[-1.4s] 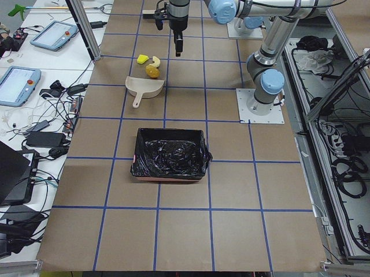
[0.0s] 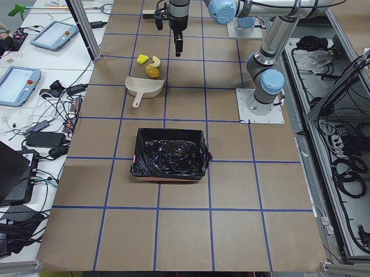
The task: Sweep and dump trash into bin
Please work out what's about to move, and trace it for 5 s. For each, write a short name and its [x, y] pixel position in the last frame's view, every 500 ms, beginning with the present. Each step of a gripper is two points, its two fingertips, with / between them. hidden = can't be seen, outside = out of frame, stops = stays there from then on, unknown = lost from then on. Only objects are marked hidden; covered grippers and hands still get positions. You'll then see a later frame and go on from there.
robot's right gripper: outside outside [178, 2]/outside [176, 8]/[175, 2] [175, 12]/[175, 6] [175, 14]/[175, 8] [175, 14]/[175, 10] [175, 12]/[175, 10] [173, 9]/[173, 8] [171, 9]/[171, 8] [170, 11]/[170, 10]

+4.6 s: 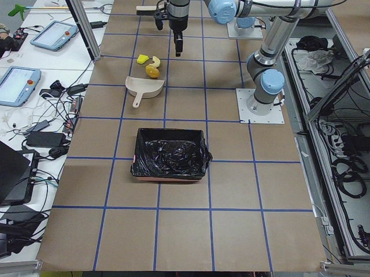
hand brush with black bristles: [153, 10] [153, 11] [153, 12] [154, 15] [154, 21] [155, 27] [155, 32] [155, 38] [155, 42] [156, 44] [157, 47]
robot's left gripper: [178, 57]/[176, 43] [177, 58]/[175, 44] [167, 65]/[170, 52] [146, 80]/[159, 71] [132, 90]/[148, 91] [130, 97]/[145, 100] [131, 101]/[146, 103] [134, 103]/[142, 104] [137, 103]/[138, 104] stops
robot's right gripper: [171, 10]/[170, 8] [170, 12]/[170, 10] [172, 13]/[172, 11] [174, 15]/[174, 13] [173, 23]/[174, 21] [174, 29]/[174, 27] [173, 32]/[174, 31] [174, 39]/[174, 38] [174, 44]/[174, 42] [175, 47]/[175, 45] [176, 50]/[176, 48]

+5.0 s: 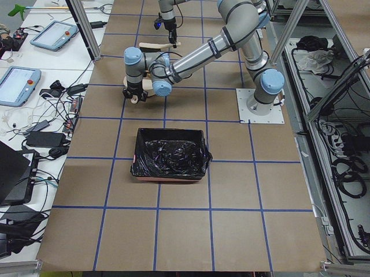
hand brush with black bristles: [157, 47] [158, 51] [158, 55] [158, 60] [157, 63] hidden hidden hidden hidden hidden hidden
orange-brown potato-like lump: [152, 72] [152, 72] [152, 72] hidden hidden hidden [153, 81] stops
robot's right gripper: [176, 50]/[176, 48] [177, 54]/[177, 52] [177, 59]/[178, 57] [175, 65]/[176, 63] [174, 69]/[175, 67] [174, 74]/[175, 72] [172, 77]/[173, 75] [172, 79]/[174, 77] [172, 78]/[174, 76] [173, 74]/[174, 72] [173, 71]/[174, 69]

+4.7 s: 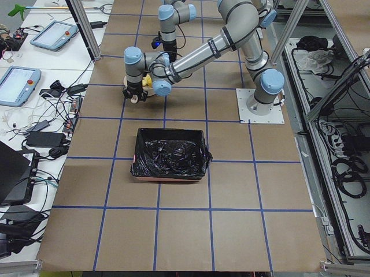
hand brush with black bristles: hidden hidden hidden hidden [148, 25] [148, 22] [147, 19] [147, 17] [148, 13] stops
robot's right gripper: [173, 73]/[174, 71] [173, 68]/[174, 66] [173, 54]/[174, 51] [170, 37]/[171, 34] [167, 29]/[168, 26] [167, 25]/[167, 22] [166, 22]/[166, 19] [166, 18]/[166, 16] [166, 15]/[166, 12] stops

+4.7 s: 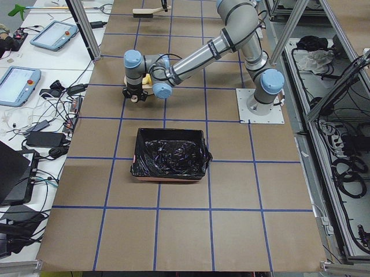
beige dustpan: [143, 87] [140, 85] [138, 83] [137, 82] [138, 82] [139, 82] [147, 91] [159, 104] [171, 117] [176, 127] [179, 139]
yellow sponge piece: [142, 80] hidden hidden hidden hidden hidden hidden hidden [162, 100] [166, 110] [169, 120]
orange-brown potato-like lump: [154, 81] hidden hidden hidden hidden hidden hidden hidden [185, 106] hidden hidden
pale curved croissant piece: [150, 78] hidden hidden hidden hidden hidden hidden hidden hidden hidden [175, 128]
robot's left gripper: [136, 102]/[137, 102] [136, 102]/[137, 103] [134, 99]/[135, 99] [133, 97]/[134, 97] [133, 95]/[134, 95] [135, 97]/[137, 98] [143, 103]/[145, 103] [155, 116]/[157, 117] [168, 137]/[170, 137] [174, 149]/[176, 149] [177, 160]/[179, 160]

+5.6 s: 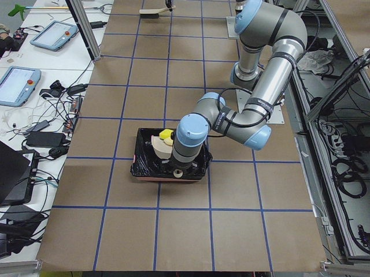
beige dustpan: [177, 152] [177, 157] [177, 157] [177, 158] [176, 159] [174, 159] [169, 150] [165, 140] [156, 127] [149, 113] [142, 99]
yellow sponge piece: [166, 134] [166, 140] [166, 143] [166, 146] hidden hidden hidden [162, 164] stops
pale curved croissant piece: [172, 141] hidden hidden hidden hidden hidden hidden [187, 151] stops
robot's left gripper: [175, 174]/[177, 174] [175, 182]/[177, 182] [176, 182]/[179, 182] [176, 179]/[178, 179] [171, 180]/[173, 180] [168, 178]/[170, 178] [166, 176]/[168, 176] [161, 163]/[163, 163] [156, 149]/[158, 149] [144, 127]/[146, 127] [136, 108]/[137, 109]
robot's right gripper: [172, 13]/[172, 11] [172, 13]/[172, 11] [172, 14]/[172, 10] [172, 13]/[172, 9] [170, 6]/outside outside outside outside stops

